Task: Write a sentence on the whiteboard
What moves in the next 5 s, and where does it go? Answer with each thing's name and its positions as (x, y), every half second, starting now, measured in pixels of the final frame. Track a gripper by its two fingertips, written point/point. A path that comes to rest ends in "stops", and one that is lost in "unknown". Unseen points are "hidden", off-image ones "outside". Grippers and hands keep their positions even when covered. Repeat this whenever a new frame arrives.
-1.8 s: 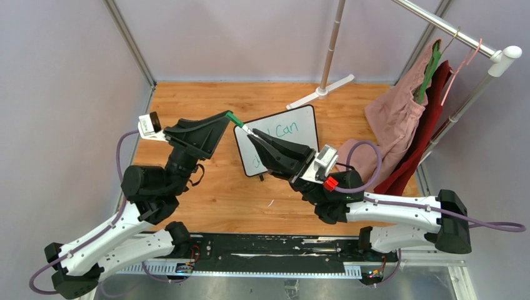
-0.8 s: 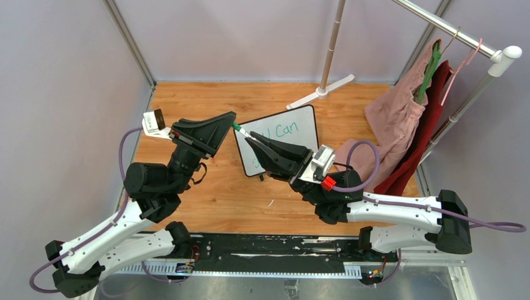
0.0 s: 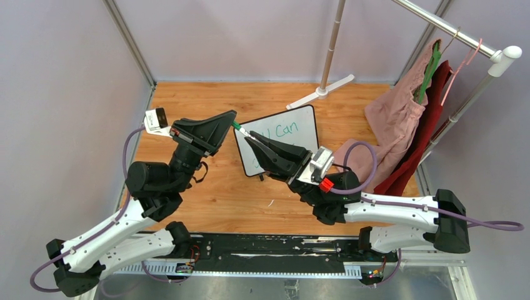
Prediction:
white marker with green cap: (251, 138) (250, 135) (249, 135) (249, 134) (250, 133) (250, 140) (256, 142) (257, 143) (257, 144) (256, 143) (238, 143)
robot's left gripper: (237, 112)/(236, 113) (239, 110)/(238, 111) (240, 111)/(238, 111) (239, 110)/(237, 110) (262, 128)/(258, 129) (260, 136)/(258, 139) (240, 130)/(238, 132) (248, 130)/(248, 133) (251, 129)/(251, 130) (251, 130)/(251, 130) (234, 128)/(234, 128)
robot's right gripper: (246, 135)/(249, 132) (246, 132)/(249, 129) (244, 130)/(246, 127) (244, 129)/(247, 126) (245, 131)/(248, 128) (244, 139)/(247, 136) (254, 142)/(256, 138) (253, 142)/(255, 139) (252, 143)/(255, 140) (253, 151)/(262, 137) (267, 162)/(281, 135)

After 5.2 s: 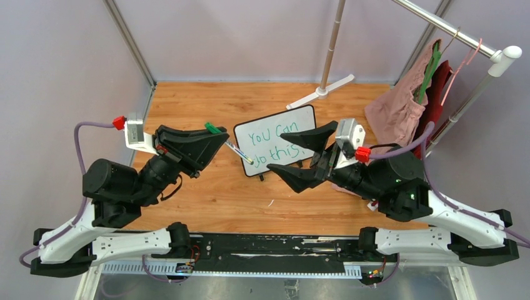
white marker with green cap: (229, 143) (247, 157) (246, 157) (246, 156) (246, 155) (246, 154) (237, 156) (205, 162) (199, 170) (200, 171) (208, 163)
robot's left gripper: (229, 131)/(229, 131) (253, 152)/(253, 153) (247, 150)/(251, 158) (250, 153)/(254, 161) (251, 154)/(252, 158) (251, 153)/(253, 157) (245, 152)/(246, 153) (205, 159)/(205, 159) (196, 163)/(197, 163) (196, 166)/(197, 166) (209, 152)/(209, 152)
robot's right gripper: (265, 165)/(277, 136) (245, 176)/(250, 162) (245, 174)/(245, 173) (244, 171)/(245, 169) (244, 171)/(244, 170) (244, 171)/(244, 169) (245, 185)/(253, 164) (290, 183)/(310, 166) (288, 186)/(308, 170) (293, 186)/(312, 170) (294, 186)/(314, 171)

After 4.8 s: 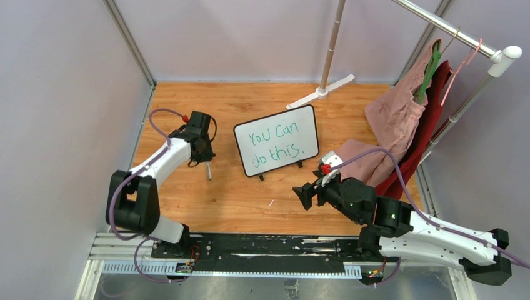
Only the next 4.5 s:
robot's left gripper: (207, 159)/(207, 159) (208, 156)/(208, 156) (208, 161)/(209, 161) (207, 161)/(209, 160) (206, 160)/(210, 160) (205, 160)/(211, 159) (205, 160)/(211, 159) (195, 154)/(212, 151) (175, 144)/(198, 132) (181, 139)/(205, 128)
robot's right gripper: (294, 187)/(313, 171) (294, 186)/(314, 171) (294, 185)/(313, 171) (293, 185)/(313, 171) (294, 184)/(314, 170) (296, 183)/(316, 169) (297, 183)/(317, 169) (299, 184)/(319, 170) (297, 175)/(320, 163) (304, 126)/(333, 124)

